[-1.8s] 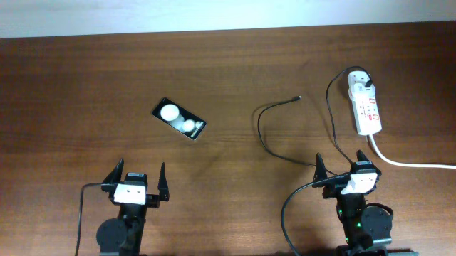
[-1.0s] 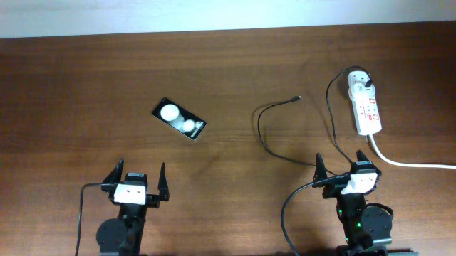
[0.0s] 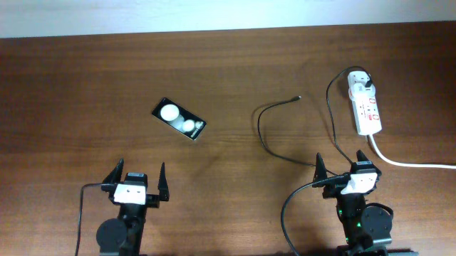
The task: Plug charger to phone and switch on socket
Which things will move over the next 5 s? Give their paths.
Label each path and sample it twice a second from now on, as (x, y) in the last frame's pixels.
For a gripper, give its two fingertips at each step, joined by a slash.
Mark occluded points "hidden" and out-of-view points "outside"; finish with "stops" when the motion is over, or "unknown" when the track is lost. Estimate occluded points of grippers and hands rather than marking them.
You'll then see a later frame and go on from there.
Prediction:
robot's left gripper: (123, 161)/(162, 165) (125, 163)/(163, 166) (120, 167)/(161, 171) (117, 152)/(158, 157) (154, 158)/(187, 171) (138, 150)/(171, 142) (143, 98)/(174, 75) (157, 104)/(183, 82) (172, 130)/(189, 106) (170, 132)/(187, 109) (173, 131)/(187, 113)

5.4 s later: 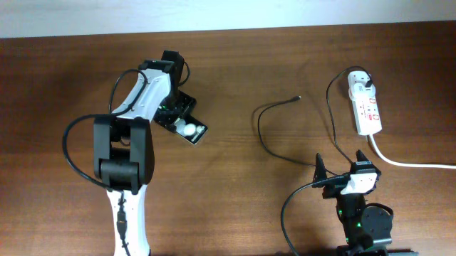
black smartphone: (181, 123) (170, 95) (150, 67) (140, 156) (183, 157) (214, 155) (220, 149) stops
robot's left gripper: (175, 132)/(189, 115) (166, 101)/(185, 84) (137, 81)/(165, 64) (126, 167)/(154, 151) (186, 163)/(202, 144) (215, 165)/(226, 145) (218, 157)/(224, 135) (213, 157)/(221, 136) stops
robot's right gripper: (319, 155)/(357, 152) (319, 155)/(357, 152) (319, 155)/(357, 152) (319, 155)/(356, 152) (319, 155)/(356, 152) (319, 155)/(356, 152) (284, 181)/(293, 174) (275, 202)/(281, 189) (264, 166)/(275, 166) (244, 182)/(268, 179) (218, 160)/(245, 159)

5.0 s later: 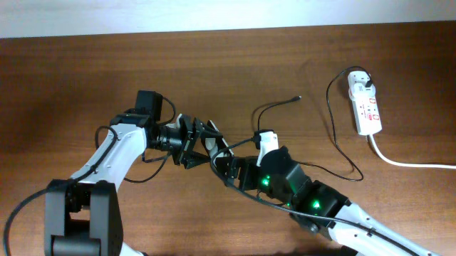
black smartphone: (217, 149) (217, 149) (217, 149) (217, 149) (213, 152) (206, 160) (203, 165) (205, 170) (206, 172) (204, 165) (202, 157)
robot's left gripper: (212, 157)/(221, 136) (212, 157)/(220, 136) (211, 157)/(220, 137) (211, 157)/(220, 137) (208, 159)/(218, 133) (166, 163)/(185, 147) (134, 200)/(160, 180) (160, 174)/(177, 152) (175, 160)/(192, 146) (177, 169)/(192, 151) (183, 176)/(186, 151)
robot's right gripper: (218, 160)/(245, 159) (214, 151)/(242, 152) (211, 156)/(226, 156) (215, 159)/(219, 159) (217, 159)/(218, 159) (216, 164)/(216, 164) (210, 177)/(210, 177) (215, 174)/(215, 174) (214, 181)/(214, 181) (219, 156)/(219, 156) (209, 165)/(209, 166)

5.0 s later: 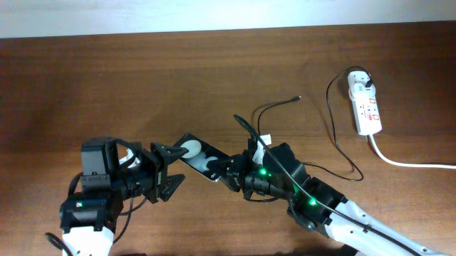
black smartphone: (202, 157) (197, 156) (190, 154) (183, 157) (192, 164) (204, 159) (205, 159) (204, 157) (206, 147) (209, 136) (224, 122)
black charger cable: (315, 130) (315, 130) (315, 130) (315, 130) (315, 130) (315, 130) (315, 130) (319, 135) (324, 139) (328, 143) (319, 155)
robot's left gripper: (183, 176)/(186, 151) (194, 163)/(197, 148) (193, 153)/(193, 152) (180, 148)/(180, 148) (196, 170)/(197, 170) (206, 157)/(207, 157) (207, 157)/(207, 157) (205, 155)/(206, 155) (205, 155)/(206, 155) (211, 136)/(211, 136) (230, 120)/(230, 119)
robot's right gripper: (209, 165)/(209, 166) (202, 167)/(202, 168) (203, 166)/(204, 172) (253, 188)/(269, 211) (269, 181)/(301, 199) (288, 122)/(320, 144) (275, 95)/(290, 110) (274, 125)/(284, 128) (281, 122)/(282, 122) (287, 131)/(288, 131) (254, 187)/(254, 187)

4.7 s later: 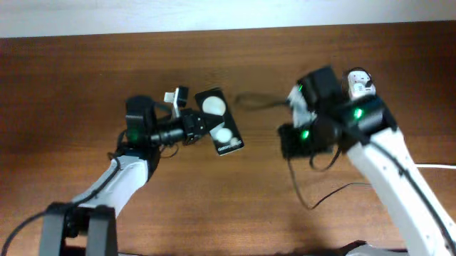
black smartphone: (219, 122) (227, 122) (227, 119) (227, 119) (226, 118) (226, 120) (228, 123) (236, 115) (244, 104) (243, 124) (240, 125)
black charger cable: (328, 148) (312, 159) (310, 158) (310, 158) (309, 157) (308, 157) (308, 157) (309, 154) (310, 151) (309, 156) (309, 156)
robot's left gripper: (221, 120)/(221, 120) (230, 120)/(230, 120) (231, 117)/(231, 117) (231, 118)/(231, 118) (231, 118)/(231, 118) (227, 115)/(227, 115) (232, 125)/(232, 125) (250, 119)/(250, 119) (248, 107)/(248, 106) (245, 123)/(247, 122) (237, 125)/(252, 120)
robot's right gripper: (284, 148)/(284, 148) (251, 183)/(251, 183) (243, 178)/(244, 178) (243, 178)/(244, 178) (243, 175)/(243, 175) (238, 168)/(239, 168) (240, 170)/(258, 167) (295, 196)/(327, 182) (306, 199)/(344, 188) stops

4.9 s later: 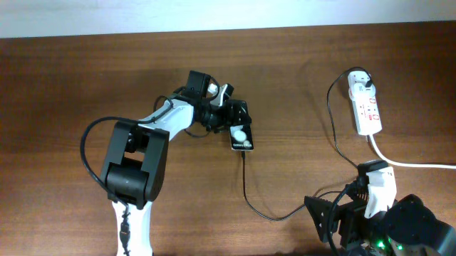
robot's left gripper: (238, 125)/(251, 121) (232, 124)/(254, 117) (227, 125)/(250, 118) (190, 144)/(218, 137) (141, 151)/(180, 148) (82, 230)/(131, 222) outside outside outside stops
robot's right gripper: (306, 198)/(344, 187) (306, 198)/(344, 187) (306, 198)/(344, 187) (306, 198)/(344, 187) (306, 198)/(344, 187) (314, 161)/(319, 162) (344, 149)/(344, 149) (376, 105)/(376, 105) (374, 95)/(374, 95) (376, 95)/(377, 95) (372, 109)/(372, 109)

